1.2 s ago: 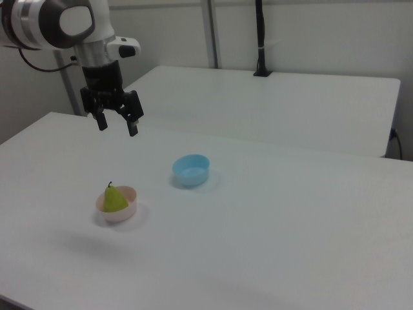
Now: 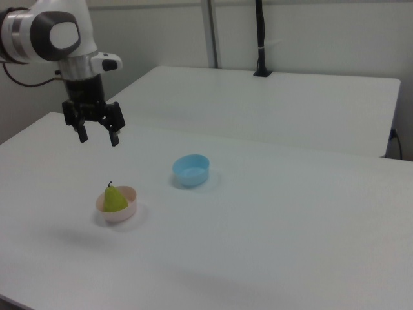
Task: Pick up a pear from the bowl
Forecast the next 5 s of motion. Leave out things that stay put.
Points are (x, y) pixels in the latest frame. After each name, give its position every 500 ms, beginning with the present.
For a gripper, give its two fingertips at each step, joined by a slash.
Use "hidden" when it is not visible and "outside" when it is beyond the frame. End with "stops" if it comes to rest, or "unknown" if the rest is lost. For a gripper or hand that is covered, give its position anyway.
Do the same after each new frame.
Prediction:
green pear: (115, 202) (115, 202) (115, 202) (115, 202) (114, 198) (113, 193) (114, 187) (134, 178) (157, 182) (183, 207) (186, 212)
gripper: (116, 145)/(87, 142) (113, 166)/(83, 166) (123, 183)/(93, 185) (124, 197)/(101, 199) (125, 201)/(102, 204) (123, 201)/(104, 204) (120, 183)/(100, 185) (134, 165)/(114, 167) (171, 180)/(151, 180) (193, 206)/(175, 205) (200, 206)/(173, 204)

